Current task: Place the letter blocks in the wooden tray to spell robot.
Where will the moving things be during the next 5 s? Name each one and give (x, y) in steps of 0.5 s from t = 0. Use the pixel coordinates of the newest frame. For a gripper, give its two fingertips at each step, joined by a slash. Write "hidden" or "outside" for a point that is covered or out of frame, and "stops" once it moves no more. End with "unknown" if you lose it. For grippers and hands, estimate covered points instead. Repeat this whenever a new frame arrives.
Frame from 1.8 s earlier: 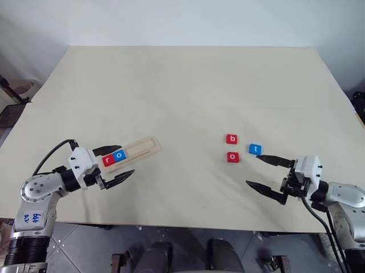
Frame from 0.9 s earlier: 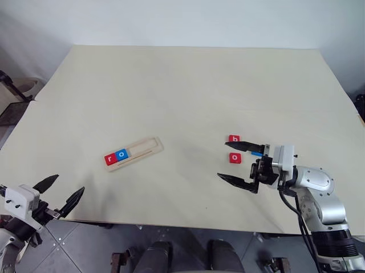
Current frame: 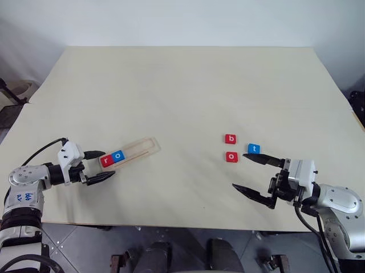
wooden tray: (129, 155) (137, 156) (169, 169) (195, 175) (199, 173) (197, 174) stops
red letter r block: (107, 161) (114, 161) (146, 168) (171, 171) (176, 169) (175, 167) stops
blue letter o block: (117, 156) (126, 157) (157, 167) (183, 171) (187, 169) (185, 169) stops
left gripper: (106, 153)/(116, 172) (114, 153)/(122, 172) (148, 160)/(149, 181) (174, 162)/(173, 184) (178, 160)/(177, 182) (165, 153)/(165, 177) (147, 148)/(151, 174) (157, 147)/(161, 174) (163, 147)/(166, 177) (161, 148)/(164, 177) (157, 151)/(161, 179)
right gripper: (242, 155)/(232, 184) (247, 154)/(236, 183) (267, 167)/(254, 194) (280, 175)/(265, 202) (279, 173)/(264, 200) (285, 173)/(268, 198) (301, 150)/(282, 170) (284, 144)/(266, 162) (273, 143)/(256, 158) (269, 140)/(251, 154) (251, 133)/(231, 141)

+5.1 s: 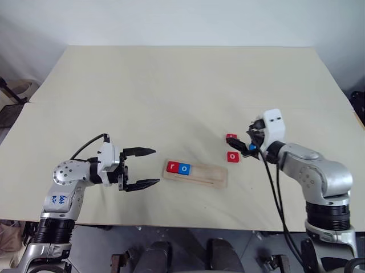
red letter b block: (232, 139) (229, 138) (229, 137) (244, 136) (253, 167) (256, 176) (256, 176) (256, 177) (257, 177) (255, 176) (250, 173)
left gripper: (156, 151)/(160, 180) (156, 151)/(160, 180) (157, 150)/(162, 179) (158, 148)/(163, 177) (166, 149)/(168, 177) (166, 149)/(168, 177) (165, 148)/(167, 177) (161, 150)/(164, 178) (164, 155)/(166, 184) (170, 159)/(170, 190) (168, 157)/(169, 188)
right gripper: (246, 132)/(226, 138) (239, 137)/(221, 138) (236, 138)/(223, 138) (252, 137)/(238, 138) (260, 170)/(246, 170) (270, 173)/(249, 178) (291, 175)/(279, 197) (289, 166)/(282, 192) (267, 162)/(267, 189) (255, 165)/(258, 188) (250, 166)/(251, 181)

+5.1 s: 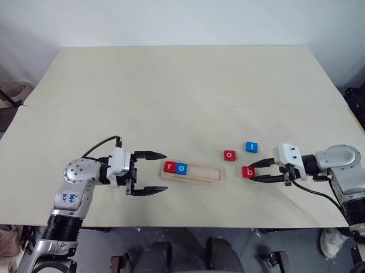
red letter b block: (249, 172) (211, 163) (203, 166) (195, 169) stops
left gripper: (167, 157)/(168, 188) (162, 156)/(164, 185) (161, 156)/(163, 185) (160, 156)/(163, 185) (160, 156)/(163, 185) (160, 155)/(164, 184) (160, 155)/(164, 184) (160, 152)/(163, 180) (159, 147)/(163, 175) (159, 147)/(163, 174) (160, 149)/(164, 177)
right gripper: (249, 166)/(250, 179) (212, 156)/(211, 171) (203, 157)/(201, 176) (194, 158)/(191, 181) (201, 160)/(198, 177) (194, 175)/(193, 178) (193, 171)/(192, 174) (235, 171)/(227, 181) (290, 171)/(273, 190) (293, 160)/(273, 179) (264, 148)/(245, 164)

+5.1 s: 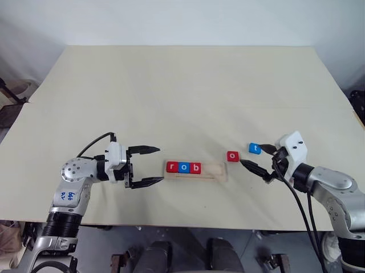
red letter o block: (233, 156) (232, 156) (232, 156) (232, 156) (232, 156) (231, 156) (231, 156) (232, 154) (242, 164) (251, 175) (251, 176)
right gripper: (258, 146)/(240, 160) (264, 148)/(245, 162) (266, 148)/(249, 163) (252, 135)/(242, 156) (234, 148)/(220, 164) (245, 150)/(224, 154) (241, 154)/(222, 155) (239, 155)/(225, 156) (249, 165)/(235, 166) (258, 174)/(241, 175) (261, 162)/(240, 169)

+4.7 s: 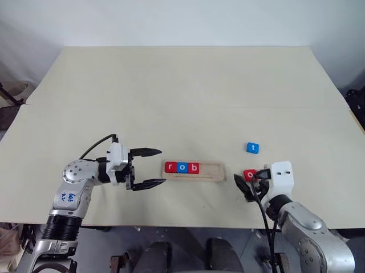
red letter o block: (250, 175) (252, 176) (251, 175) (252, 176) (252, 176) (252, 175) (237, 160) (214, 163) (209, 166) stops
left gripper: (162, 152)/(167, 180) (161, 153)/(165, 180) (160, 154)/(164, 181) (159, 156)/(164, 184) (159, 158)/(163, 187) (164, 161)/(167, 191) (165, 158)/(169, 189) (166, 156)/(170, 186) (165, 155)/(170, 184) (164, 154)/(169, 183) (164, 154)/(168, 182)
right gripper: (257, 172)/(234, 174) (263, 156)/(244, 165) (295, 171)/(284, 195) (270, 165)/(267, 190) (249, 160)/(252, 188) (247, 166)/(249, 184) (234, 153)/(234, 167) (212, 156)/(210, 170) (227, 160)/(221, 175) (252, 162)/(242, 179) (279, 174)/(262, 190)

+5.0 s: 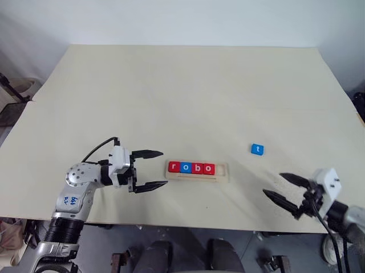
blue letter t block: (257, 149) (255, 148) (253, 148) (252, 148) (250, 147) (255, 156) (251, 168) stops
left gripper: (164, 154)/(168, 182) (164, 153)/(168, 181) (164, 154)/(168, 181) (163, 154)/(167, 182) (162, 154)/(167, 182) (162, 155)/(168, 183) (163, 157)/(168, 186) (163, 156)/(168, 184) (162, 156)/(167, 183) (160, 155)/(165, 183) (168, 159)/(172, 190)
right gripper: (279, 174)/(262, 190) (278, 160)/(259, 174) (274, 146)/(252, 158) (267, 147)/(248, 154) (259, 148)/(244, 150) (262, 158)/(248, 157) (260, 168)/(241, 167) (264, 155)/(244, 164) (293, 169)/(282, 191) (283, 159)/(276, 184) (258, 160)/(258, 182)

